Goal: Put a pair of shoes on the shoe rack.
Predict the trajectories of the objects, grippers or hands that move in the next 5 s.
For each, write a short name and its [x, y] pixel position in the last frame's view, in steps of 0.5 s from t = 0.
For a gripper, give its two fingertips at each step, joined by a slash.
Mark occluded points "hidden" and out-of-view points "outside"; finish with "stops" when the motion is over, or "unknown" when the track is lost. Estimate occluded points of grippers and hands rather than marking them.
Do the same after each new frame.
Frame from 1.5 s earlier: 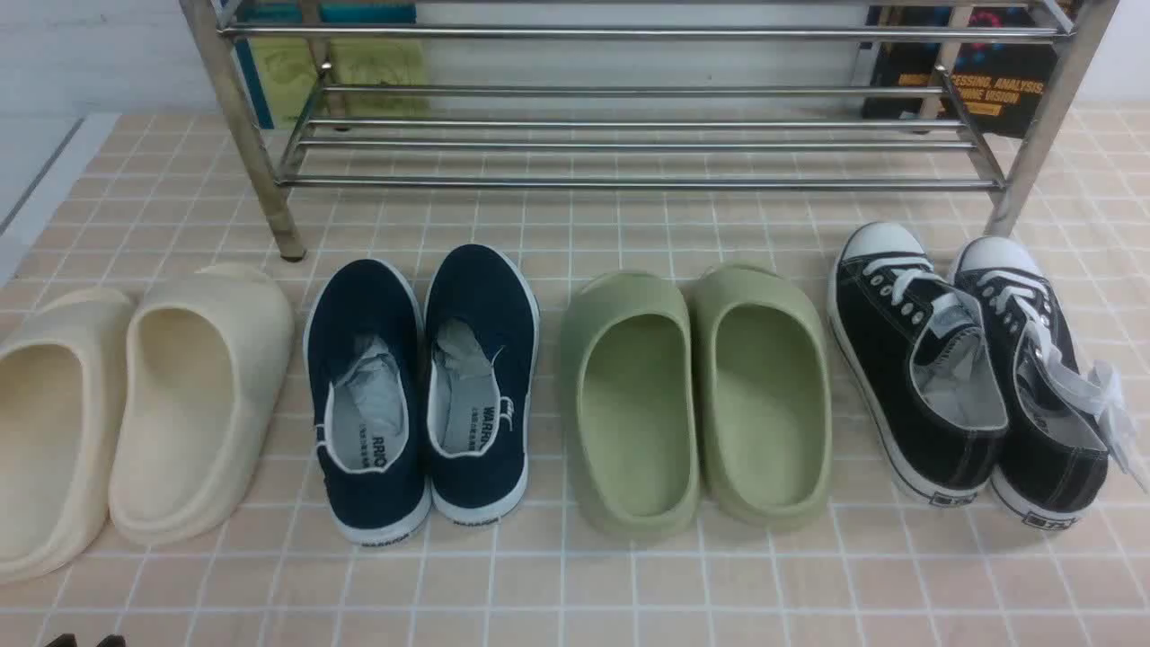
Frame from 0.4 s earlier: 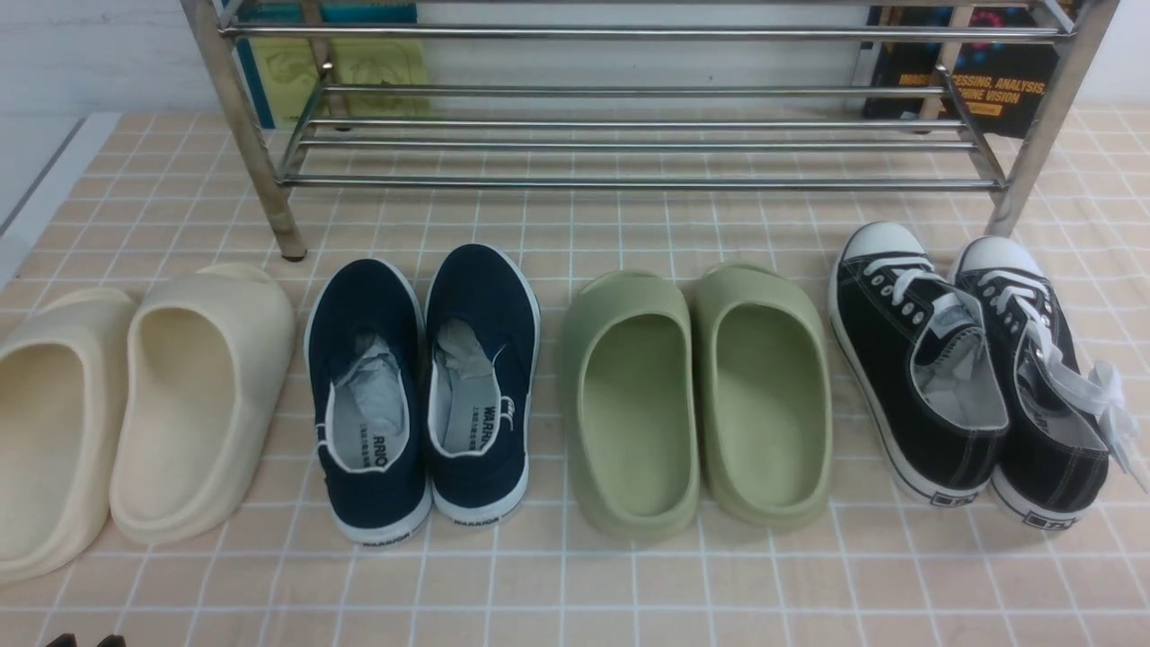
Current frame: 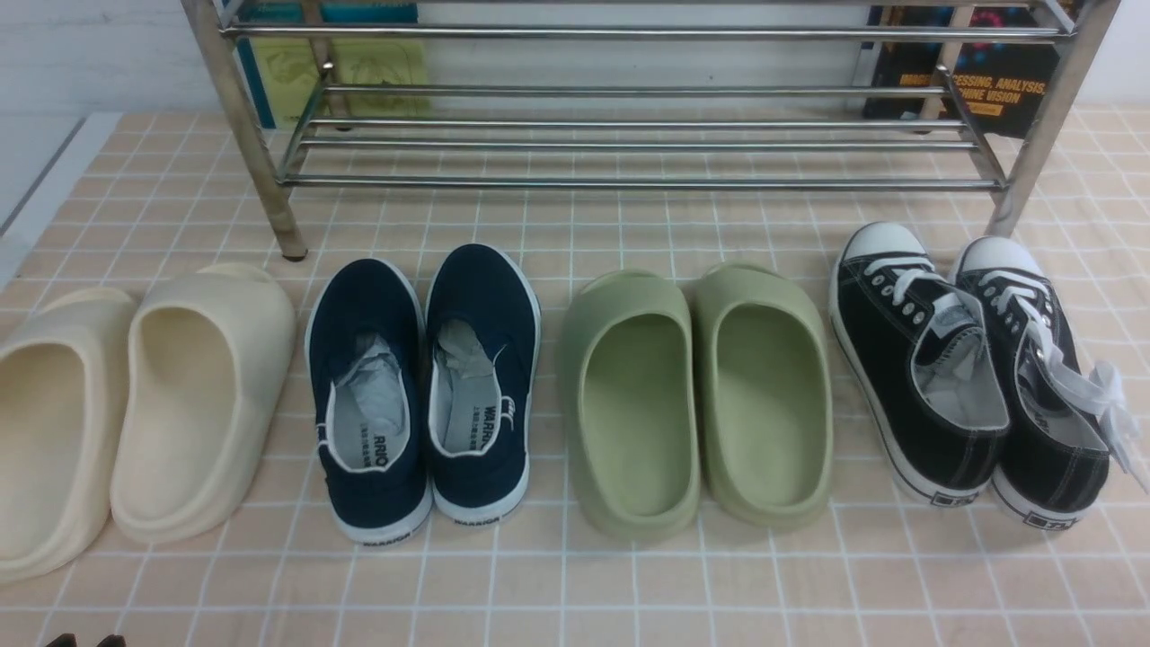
black canvas sneaker: [918, 363] [918, 363] [918, 363] [918, 363] [926, 359] [945, 347] [890, 227] [828, 131] stops
black canvas sneaker: [1031, 381] [1031, 381] [1031, 381] [1031, 381] [1031, 381] [1031, 381] [1031, 381] [1031, 381] [1031, 381] [1031, 381] [1043, 306]
robot's right gripper: outside outside outside outside [917, 383]/[975, 370] [905, 378]/[906, 378] [882, 226]/[884, 225] [790, 132]/[793, 131] [820, 80]/[886, 63] [978, 394]/[1058, 387] [1023, 369]/[1027, 368]

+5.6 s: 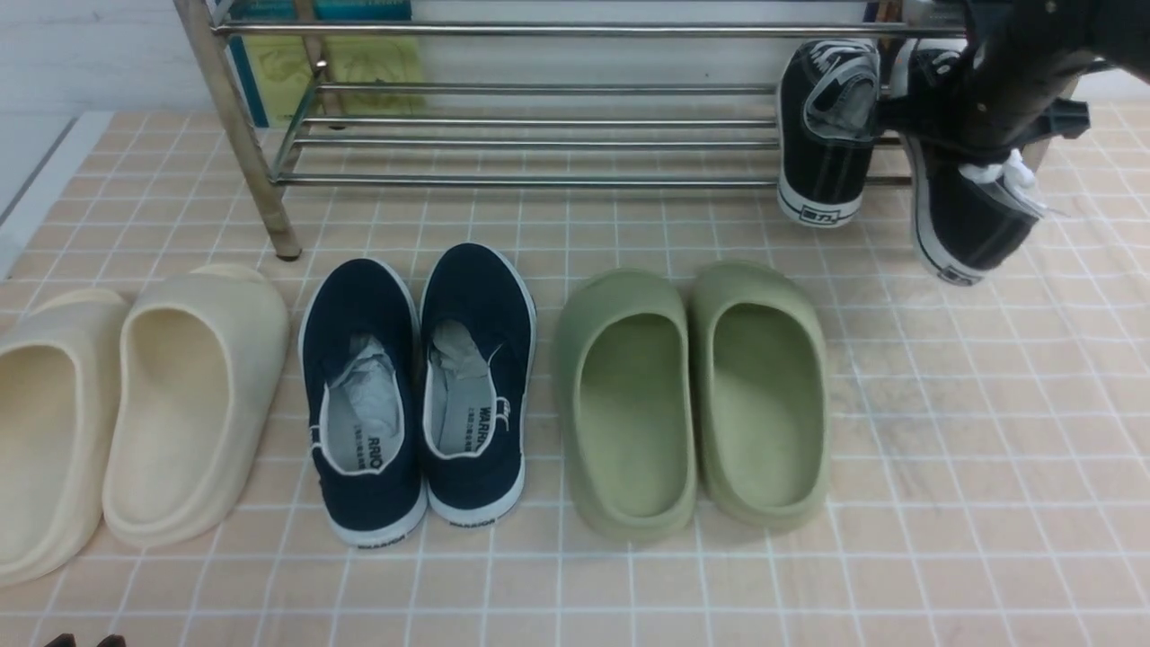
black canvas sneaker: [961, 165] [939, 147] [925, 134] [927, 130] [928, 136] stops
robot's right gripper: [936, 168]/[940, 168] [876, 140]/[880, 140] [887, 140]/[890, 139] [865, 136]/[903, 129] [894, 62]/[944, 57] [974, 14]/[987, 12] outside outside [1142, 252]/[1144, 251] [1134, 300]/[1139, 298] outside

